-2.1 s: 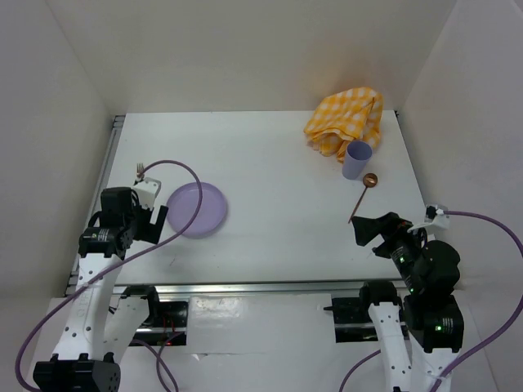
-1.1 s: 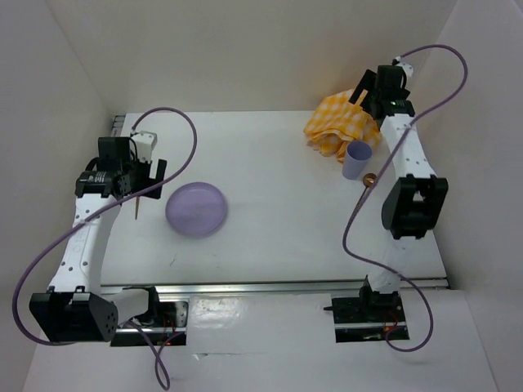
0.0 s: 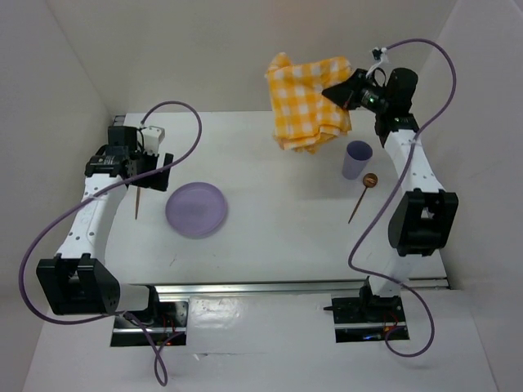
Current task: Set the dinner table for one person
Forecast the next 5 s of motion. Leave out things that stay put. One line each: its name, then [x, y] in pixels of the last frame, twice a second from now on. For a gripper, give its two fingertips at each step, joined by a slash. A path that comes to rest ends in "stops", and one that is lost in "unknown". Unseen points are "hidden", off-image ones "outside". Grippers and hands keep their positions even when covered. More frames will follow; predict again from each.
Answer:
yellow checkered cloth: [308, 104] [281, 170] [281, 174] [275, 180] [277, 173] [256, 182] [257, 202] [257, 202] [257, 202] [257, 201] [259, 197]
purple plate: [196, 210] [196, 210] [196, 210] [196, 210] [196, 210] [195, 210] [194, 210] [194, 210] [194, 210] [196, 210] [208, 208]
robot's left gripper: [139, 177]/[167, 184] [197, 148]/[215, 163] [224, 155]/[238, 174] [236, 159]/[252, 177] [245, 165]/[245, 165] [245, 145]/[245, 145] [236, 210]/[238, 213] [217, 170]/[229, 192] [197, 163]/[214, 174] [192, 176]/[208, 186] [200, 184]/[200, 184]
robot's right gripper: [323, 92]/[323, 92] [291, 155]/[291, 155] [291, 157]/[291, 157] [282, 164]/[282, 164] [277, 158]/[286, 155] [296, 152]/[318, 153] [300, 191]/[322, 199] [293, 182]/[315, 190] [287, 156]/[310, 159] [287, 170]/[308, 171] [295, 179]/[299, 179]

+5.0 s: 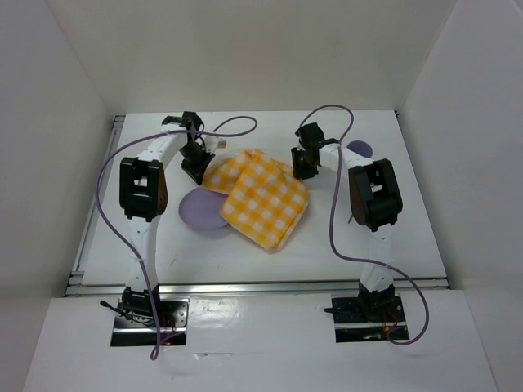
yellow checkered cloth: [259, 197] [261, 188] [273, 152] [277, 135] [282, 176] [281, 198] stops
purple plate: [208, 207] [202, 209] [199, 210] [199, 210] [199, 210] [199, 210] [199, 210] [199, 210] [199, 210] [195, 207] [184, 197]
robot's left gripper: [200, 184]/[200, 184] [195, 158]/[195, 158] [183, 114]/[183, 114] [174, 106]/[174, 106] [183, 136]/[183, 136] [211, 152]/[211, 152] [209, 148]/[212, 151] [181, 138]/[198, 149] [163, 201]/[178, 207] [168, 201]/[168, 201] [159, 189]/[159, 189]
robot's right gripper: [295, 179]/[299, 179] [307, 159]/[307, 159] [340, 106]/[340, 106] [373, 93]/[373, 93] [367, 114]/[367, 114] [320, 139]/[320, 139] [319, 125]/[331, 125] [300, 128]/[319, 128] [296, 188]/[315, 190] [297, 224]/[315, 227] [287, 230]/[303, 233]

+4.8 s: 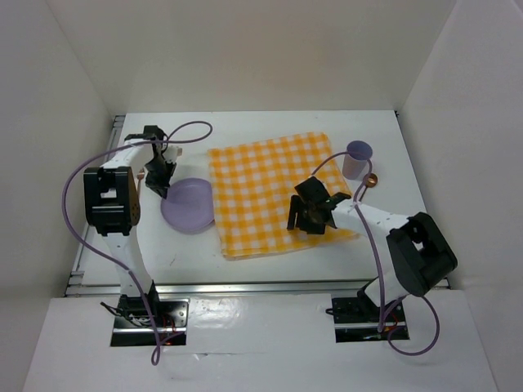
yellow checkered cloth: [280, 196] [275, 194] [271, 194] [270, 194] [270, 194] [269, 194] [269, 194] [269, 194] [269, 194] [268, 196] [265, 200]
purple plate: [190, 205] [172, 181] stops
robot's left gripper: [164, 197]/[164, 197] [144, 177]/[144, 177] [136, 177]/[149, 178] [166, 150]/[180, 155] [188, 216]/[199, 222] [185, 235]/[195, 242] [194, 245]/[194, 245] [189, 208]/[205, 220] [194, 236]/[198, 239] [199, 245]/[199, 245] [187, 243]/[200, 256]
robot's right gripper: [289, 228]/[307, 231] [277, 236]/[285, 237] [263, 237]/[272, 238] [289, 207]/[306, 211] [323, 221]/[343, 230] [330, 238]/[334, 240] [330, 240]/[331, 241] [330, 239]/[332, 240] [331, 238]/[333, 239] [333, 239]/[333, 239] [333, 234]/[340, 239]

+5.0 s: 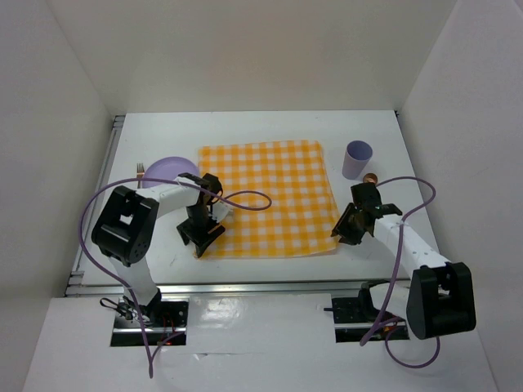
purple plate: [171, 182] [171, 181] [172, 180] [173, 179] [173, 179] [174, 180] [185, 193] [189, 180] [225, 190] [264, 202] [261, 207]
robot's left gripper: [188, 244]/[200, 256] [179, 197]/[198, 209] [149, 200]/[170, 199] [152, 198]/[172, 196] [149, 195]/[169, 192] [147, 199]/[167, 196] [160, 194]/[160, 194] [157, 187]/[157, 187] [201, 183]/[201, 183] [241, 189]/[241, 189] [235, 191]/[239, 193]
robot's right gripper: [333, 235]/[340, 239] [335, 213]/[344, 218] [326, 203]/[336, 208] [324, 203]/[333, 208] [327, 194]/[336, 199] [328, 183]/[338, 188] [329, 178]/[339, 183] [331, 176]/[341, 180] [333, 177]/[342, 181] [336, 178]/[346, 182] [335, 180]/[348, 186]

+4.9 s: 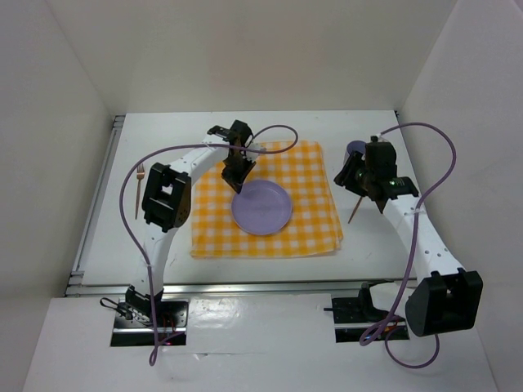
copper spoon: [363, 196] [363, 196] [363, 196] [380, 188] [389, 164] [309, 173] [305, 198] [305, 204] stops
copper fork: [138, 190] [138, 190] [138, 190] [138, 190] [138, 190] [138, 190] [138, 190] [138, 190] [138, 190] [143, 189] [156, 172]
robot's left gripper: [239, 192]/[239, 192] [223, 171]/[243, 182] [155, 155]/[181, 160] [124, 170]/[152, 170] [124, 178]/[151, 177] [121, 189]/[148, 188] [121, 192]/[148, 191] [121, 194]/[148, 194] [121, 205]/[146, 207] [136, 205]/[143, 206] [148, 199]/[148, 199]
robot's right gripper: [336, 179]/[347, 184] [345, 195]/[364, 204] [353, 204]/[369, 213] [369, 203]/[369, 203] [397, 168]/[397, 168] [308, 175]/[308, 175] [306, 207]/[306, 207] [300, 210]/[312, 210] [295, 192]/[314, 192] [296, 181]/[315, 182] [305, 177]/[325, 178]

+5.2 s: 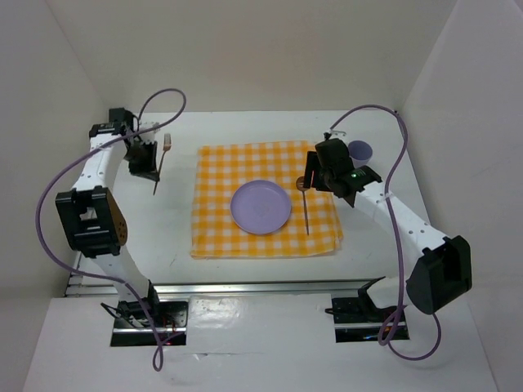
copper fork: [161, 163] [218, 186] [215, 198] [216, 203] stops
purple cup: [356, 159] [356, 159] [356, 159] [356, 159] [356, 159] [356, 159] [356, 159] [356, 159] [354, 162] [352, 152] [294, 143]
robot's left gripper: [159, 180]/[159, 180] [213, 200]/[213, 200] [217, 214]/[217, 214] [215, 217]/[215, 217] [216, 221]/[217, 221] [209, 220]/[228, 219] [206, 175]/[225, 174] [152, 161]/[170, 157] [146, 163]/[164, 159] [143, 165]/[162, 161] [140, 166]/[159, 162]
robot's right gripper: [307, 180]/[327, 182] [311, 183]/[331, 185] [317, 187]/[337, 190] [318, 189]/[339, 192] [318, 190]/[339, 192] [318, 189]/[339, 192] [349, 139]/[371, 147] [361, 146]/[377, 153] [364, 164]/[369, 166] [367, 155]/[367, 155] [306, 140]/[306, 140]

